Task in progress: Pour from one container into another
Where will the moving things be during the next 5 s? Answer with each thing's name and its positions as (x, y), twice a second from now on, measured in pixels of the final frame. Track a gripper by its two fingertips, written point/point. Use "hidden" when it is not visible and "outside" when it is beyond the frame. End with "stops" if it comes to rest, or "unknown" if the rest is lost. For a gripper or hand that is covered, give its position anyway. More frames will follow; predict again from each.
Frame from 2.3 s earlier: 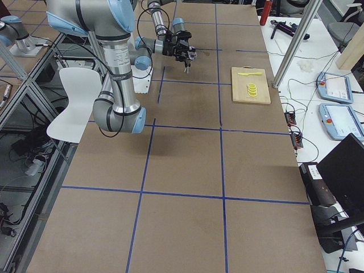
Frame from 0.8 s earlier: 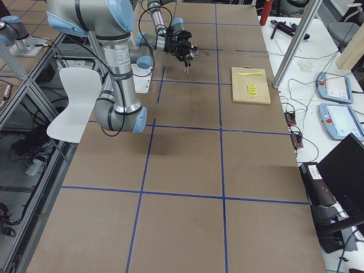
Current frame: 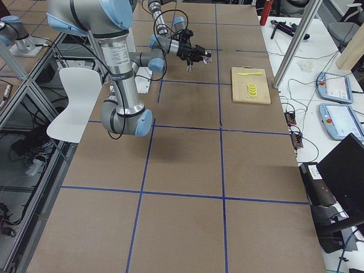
steel jigger: (189, 64) (197, 58) (201, 50) (202, 43) (198, 36) (198, 29) (202, 21) (204, 18) (203, 21) (202, 23) (200, 25)
robot's left gripper: (191, 67)/(188, 68) (199, 62)/(196, 63) (203, 56)/(200, 56) (202, 49)/(199, 50) (199, 42)/(197, 43) (194, 33)/(192, 34) (201, 25)/(200, 26) (206, 20)/(205, 21) (203, 24)/(203, 25) (202, 27)/(201, 28) (201, 28)/(200, 29)

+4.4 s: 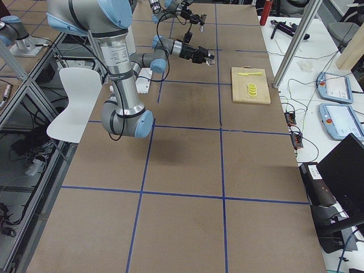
steel jigger: (202, 23) (201, 24) (200, 27) (199, 30) (199, 32) (198, 34) (198, 35) (197, 36) (197, 37) stops
robot's left gripper: (203, 27)/(202, 27) (201, 28)/(201, 29) (200, 30)/(199, 31) (200, 33)/(199, 35) (199, 36)/(199, 37) (198, 37)/(198, 39) (198, 39)/(197, 40) (197, 39)/(197, 41) stops

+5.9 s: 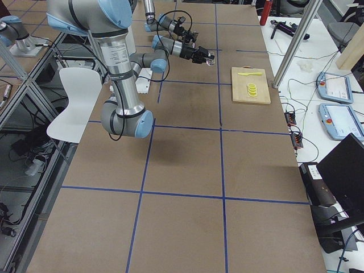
robot's left gripper: (194, 43)/(194, 44) (194, 43)/(193, 44) (194, 43)/(193, 44) (194, 43)/(193, 45) (193, 44)/(192, 45) (193, 44)/(192, 45) (193, 43)/(191, 45) (194, 38)/(190, 43) (194, 36)/(191, 41) (195, 30)/(190, 35) (199, 24)/(193, 29)

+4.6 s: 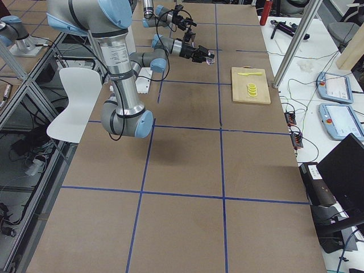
robot's left gripper: (195, 28)/(190, 33) (201, 22)/(195, 27) (209, 15)/(202, 21) (216, 9)/(210, 15) (217, 7)/(212, 13) (215, 2)/(211, 8) (208, 2)/(207, 8) outside outside outside outside

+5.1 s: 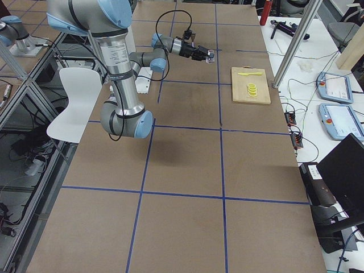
clear glass cup: (210, 56) (208, 63) (206, 70) (203, 85) (201, 101) (199, 117) (195, 121) (193, 123) (191, 125) stops
robot's right gripper: (211, 60)/(214, 57) (210, 63)/(213, 62) (208, 72)/(210, 72) (205, 85)/(206, 89) (204, 101)/(204, 107) (202, 116)/(202, 122) (198, 119)/(198, 125) (197, 122)/(196, 128) (194, 123)/(194, 129) stops

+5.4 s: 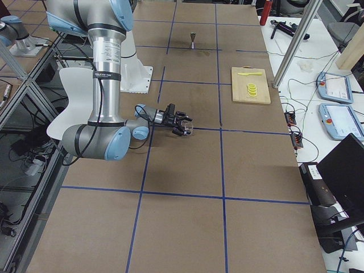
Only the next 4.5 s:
robot's right gripper: (192, 121)/(191, 133) (192, 120)/(191, 132) (193, 120)/(191, 132) (193, 120)/(192, 132) (193, 116)/(192, 128) (197, 105)/(197, 116) (211, 113)/(212, 125) (216, 131)/(220, 145) (209, 152)/(216, 168) (186, 180)/(189, 199)

